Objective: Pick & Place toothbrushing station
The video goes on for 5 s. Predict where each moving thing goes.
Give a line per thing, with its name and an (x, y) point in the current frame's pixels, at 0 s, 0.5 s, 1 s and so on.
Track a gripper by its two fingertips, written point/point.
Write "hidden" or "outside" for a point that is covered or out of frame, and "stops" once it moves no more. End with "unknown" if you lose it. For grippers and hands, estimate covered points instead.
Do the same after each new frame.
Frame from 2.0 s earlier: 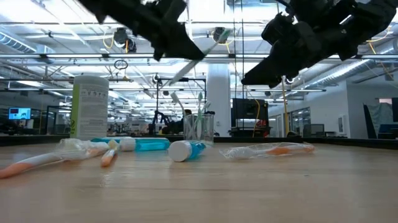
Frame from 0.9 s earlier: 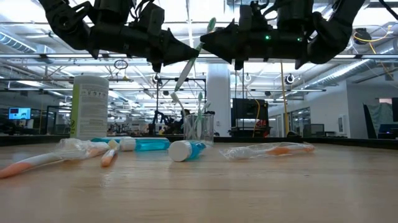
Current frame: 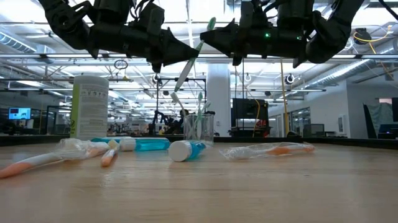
green and white toothbrush: (194, 55) (195, 66) (200, 92) (193, 63) (197, 89) (198, 106) (198, 113) (198, 114) stops
robot's left gripper: (198, 53)/(198, 52) (196, 51)/(198, 47) (191, 56)/(192, 52) (184, 72)/(186, 70) (183, 74)/(185, 72) (182, 75)/(184, 73) (182, 77)/(184, 75) (182, 77)/(184, 75) (182, 77)/(183, 75) (181, 78)/(183, 76) (152, 115)/(156, 112)
robot's right gripper: (202, 37)/(202, 38) (202, 49)/(202, 49) (203, 72)/(203, 73) (196, 49)/(196, 49) (202, 77)/(202, 77) (199, 92)/(199, 92) (199, 100)/(200, 100) (198, 98)/(202, 99) (198, 67)/(200, 70) (205, 61)/(205, 65) (225, 61)/(224, 64)

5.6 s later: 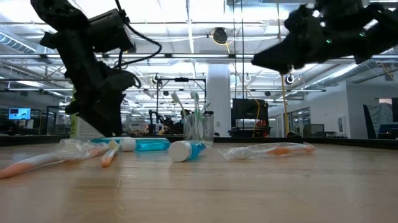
blue mouthwash bottle: (113, 142) (113, 142) (113, 142) (113, 142) (127, 132) (172, 95) (211, 66) (220, 62) (221, 61) (219, 59) (212, 58)
robot's left gripper: (113, 137)/(122, 134) (94, 145)/(110, 138) (96, 152)/(111, 151) (98, 152)/(106, 153) (106, 146)/(113, 146) (169, 100)/(174, 98) (211, 73)/(216, 69) (217, 70)/(223, 66) (217, 70)/(222, 66) (214, 72)/(221, 68) (207, 71)/(217, 62)
robot's right gripper: (253, 54)/(252, 59) (257, 51)/(255, 56) (257, 51)/(255, 56) (257, 51)/(255, 56) (257, 51)/(255, 56) (257, 50)/(255, 55) (243, 49)/(243, 55) (227, 43)/(228, 52) (225, 46)/(225, 52) (225, 44)/(225, 48) (212, 44)/(214, 47)

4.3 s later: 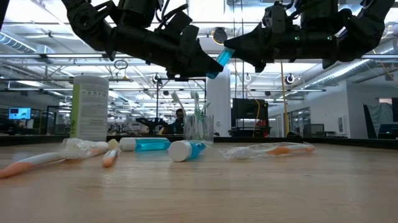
blue mouthwash bottle: (221, 61) (215, 56) (206, 59) (202, 87) (200, 113) (203, 118) (205, 120) (203, 123) (202, 125) stops
robot's left gripper: (217, 70)/(222, 66) (213, 73)/(223, 64) (185, 64)/(195, 59) (170, 71)/(181, 66) (169, 74)/(179, 69) (168, 75)/(179, 70) (168, 75)/(179, 70) (168, 75)/(179, 70) (168, 75)/(179, 70) (168, 87)/(176, 80) (157, 104)/(164, 93)
robot's right gripper: (225, 46)/(225, 50) (218, 43)/(219, 47) (208, 48)/(210, 50) (197, 82)/(199, 84) (199, 102)/(202, 103) (202, 108)/(205, 109) (203, 109)/(206, 110) (202, 108)/(206, 110) (202, 100)/(206, 102) (202, 69)/(204, 73) (209, 78)/(205, 83)

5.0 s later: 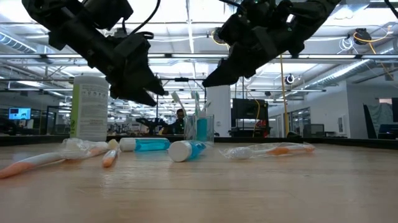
blue mouthwash bottle: (146, 144) (146, 144) (145, 144) (145, 144) (143, 137) (140, 117) (136, 98) (161, 86) (165, 85) (167, 79) (167, 75)
robot's left gripper: (157, 104)/(164, 93) (131, 148)/(141, 143) (116, 158)/(122, 158) (118, 157)/(121, 158) (120, 143)/(121, 142) (111, 103)/(112, 101) (119, 95)/(120, 92) (148, 86)/(150, 82) (148, 86)/(152, 81) (150, 86)/(153, 78) (158, 75)/(161, 68)
robot's right gripper: (209, 78)/(205, 83) (208, 75)/(205, 80) (208, 75)/(205, 81) (208, 75)/(205, 81) (206, 78)/(204, 83) (185, 97)/(185, 100) (164, 96)/(170, 95) (165, 102)/(170, 96) (169, 104)/(171, 101) (166, 103)/(167, 102) (164, 101)/(166, 101)

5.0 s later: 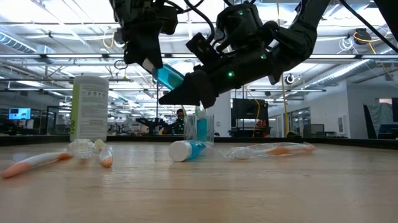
blue mouthwash bottle: (167, 75) (166, 69) (165, 59) (166, 37) (167, 22) stops
robot's left gripper: (158, 75)/(161, 68) (165, 60)/(168, 52) (165, 12)/(165, 4) outside (145, 2)/outside (152, 15)/(149, 10) (156, 13)/(155, 6) (157, 18)/(154, 8) (157, 14)/(155, 9) (159, 16)/(156, 12) (160, 12)/(157, 6)
robot's right gripper: (164, 101)/(166, 101) (162, 95)/(163, 94) (161, 80)/(162, 80) (159, 56)/(160, 57) (158, 44)/(159, 46) stops

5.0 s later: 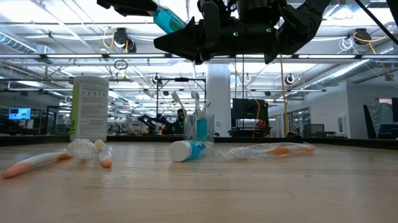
blue mouthwash bottle: (167, 19) (167, 19) (171, 42) (176, 65) (182, 81) (188, 95) (192, 101) (192, 117) (192, 125) stops
robot's left gripper: (160, 12)/(157, 6) (160, 10)/(158, 7) outside (172, 48)/(175, 47) (186, 75)/(189, 73) (189, 92)/(192, 91) (190, 94)/(193, 93) (190, 109)/(193, 108) (189, 115)/(192, 115) (188, 115)/(196, 113) (190, 105)/(198, 102)
robot's right gripper: (158, 44)/(159, 45) (158, 44)/(159, 46) (167, 81)/(168, 83) (213, 56)/(213, 59) (241, 52)/(242, 54) (241, 55)/(242, 58) stops

